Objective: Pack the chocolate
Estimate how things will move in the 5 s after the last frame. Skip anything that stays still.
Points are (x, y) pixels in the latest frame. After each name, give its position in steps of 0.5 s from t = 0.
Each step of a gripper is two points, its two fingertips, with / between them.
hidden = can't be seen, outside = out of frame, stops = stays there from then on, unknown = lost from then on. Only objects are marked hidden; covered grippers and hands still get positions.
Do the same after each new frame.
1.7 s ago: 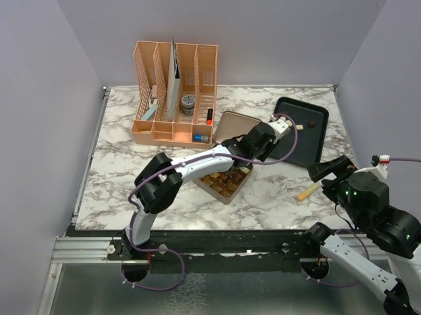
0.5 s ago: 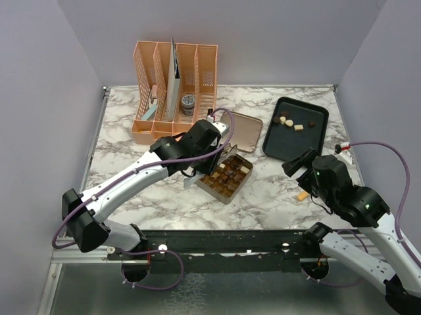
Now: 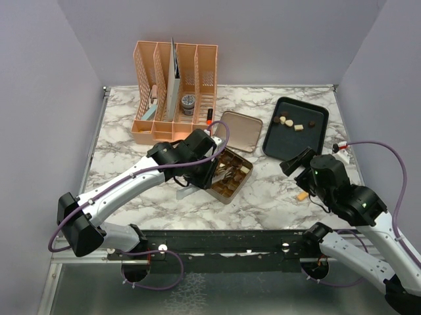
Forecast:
metal tongs with pale handle: (205, 183) (206, 185) (208, 185) (216, 177) (234, 161) (252, 144) hidden hidden hidden hidden hidden
robot's left gripper: (203, 183)/(210, 187) (205, 186)/(212, 189) (204, 186)/(213, 191) (212, 176)/(221, 181) (225, 156)/(233, 160) (246, 135)/(252, 141) (258, 134)/(265, 140) stops
robot's right gripper: (283, 164)/(300, 177) (284, 164)/(301, 178) (284, 165)/(300, 179) (285, 165)/(301, 179) (292, 161)/(307, 175) (300, 159)/(314, 173) (304, 161)/(317, 176) (307, 160)/(320, 175) stops

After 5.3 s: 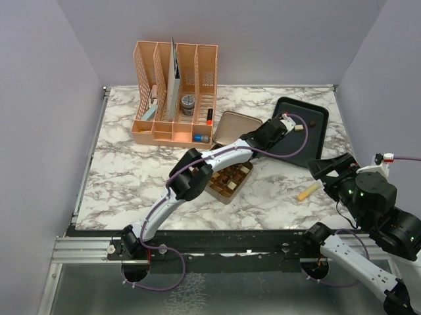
metal tongs with pale handle: hidden hidden hidden hidden hidden hidden hidden (238, 141) (220, 158) (206, 181) (203, 190)
robot's left gripper: (259, 132)/(265, 139) (267, 137)/(272, 144) (268, 138)/(273, 145) (266, 137)/(273, 144) (267, 137)/(272, 143) (267, 138)/(272, 144) (265, 134)/(271, 139) (244, 137)/(251, 142) (216, 156)/(224, 160) (204, 182)/(211, 186) (201, 192)/(208, 196)
robot's right gripper: (309, 160)/(321, 175) (311, 160)/(323, 175) (313, 161)/(325, 176) (313, 161)/(325, 176) (314, 161)/(326, 176) (314, 161)/(326, 176) (313, 162)/(325, 177) (309, 165)/(322, 180) (305, 165)/(319, 180) (300, 166)/(314, 180) (299, 166)/(314, 180)

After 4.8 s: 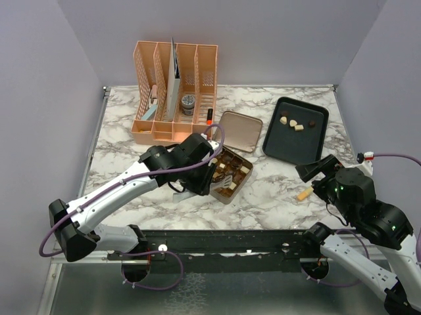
metal tongs with pale handle: (203, 189) (203, 192) (203, 192) (219, 167) (239, 146) hidden hidden hidden hidden hidden hidden
robot's left gripper: (201, 189)/(208, 193) (201, 192)/(208, 196) (200, 192)/(209, 196) (210, 169)/(218, 174) (237, 139)/(244, 145) (261, 131)/(268, 137) (266, 132)/(272, 138) (264, 129)/(271, 135) stops
robot's right gripper: (299, 166)/(314, 180) (299, 166)/(314, 181) (300, 167)/(314, 181) (301, 166)/(316, 180) (305, 163)/(318, 177) (304, 160)/(318, 174) (307, 158)/(319, 172) (308, 157)/(320, 171) (308, 157)/(321, 171) (310, 157)/(322, 171) (313, 158)/(325, 172)

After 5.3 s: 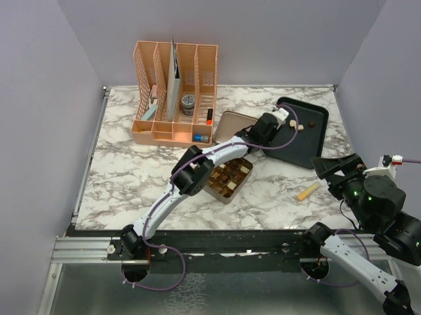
metal tongs with pale handle: hidden hidden hidden hidden (249, 133) (228, 149) (204, 173) (189, 188) (190, 191) stops
white round chocolate: (293, 123) (296, 128) (299, 133) stops
robot's left gripper: (263, 128)/(269, 133) (268, 138)/(273, 142) (269, 143)/(275, 148) (272, 137)/(277, 142) (256, 126)/(263, 129) (218, 148)/(226, 151) (189, 176)/(198, 178) (188, 188)/(197, 190) (191, 193)/(199, 195) stops
robot's right gripper: (314, 158)/(326, 172) (317, 159)/(328, 173) (316, 159)/(328, 173) (317, 159)/(328, 173) (311, 162)/(323, 176) (305, 165)/(319, 179) (298, 167)/(313, 181) stops

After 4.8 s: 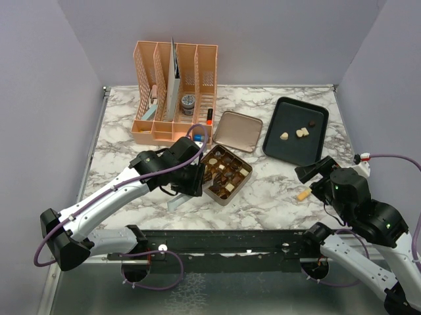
metal tongs with pale handle: (193, 192) (202, 180) (223, 156) (251, 146) (264, 147) (265, 147) (265, 146) (265, 144) (263, 142) (258, 135) (235, 144)
white heart-shaped chocolate: (284, 136) (284, 136) (284, 136) (284, 136) (284, 136) (284, 135) (284, 134) (283, 134) (283, 132) (282, 123) hidden
robot's left gripper: (192, 192)/(201, 195) (192, 187)/(202, 190) (218, 151)/(226, 156) (256, 137)/(262, 143) (263, 147)/(269, 154) (264, 141)/(270, 148) (263, 140)/(269, 146) (261, 141)/(267, 147) (261, 140)/(267, 146) (256, 133)/(262, 138) (232, 144)/(239, 147)
robot's right gripper: (298, 168)/(313, 182) (300, 168)/(314, 182) (305, 165)/(319, 179) (306, 164)/(320, 178) (307, 164)/(321, 178) (307, 165)/(321, 178) (307, 165)/(321, 179) (308, 165)/(321, 179) (309, 165)/(322, 179) (308, 167)/(321, 181) (304, 169)/(318, 183)

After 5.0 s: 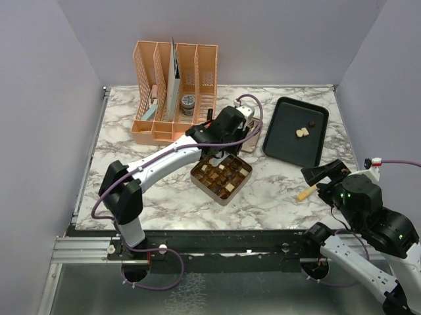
metal tongs with pale handle: (236, 142) (209, 162) (197, 174) (188, 184) (188, 186) (191, 182) (200, 172) (221, 155) (241, 150) (262, 146) (276, 144)
robot's left gripper: (233, 143)/(240, 147) (206, 161)/(214, 164) (190, 177)/(198, 179) (185, 183)/(194, 185) (185, 186)/(194, 189) (185, 186)/(195, 189) (192, 173)/(202, 176) (218, 149)/(226, 155) (245, 145)/(252, 152) (268, 134)/(275, 141) (272, 141)/(278, 149)

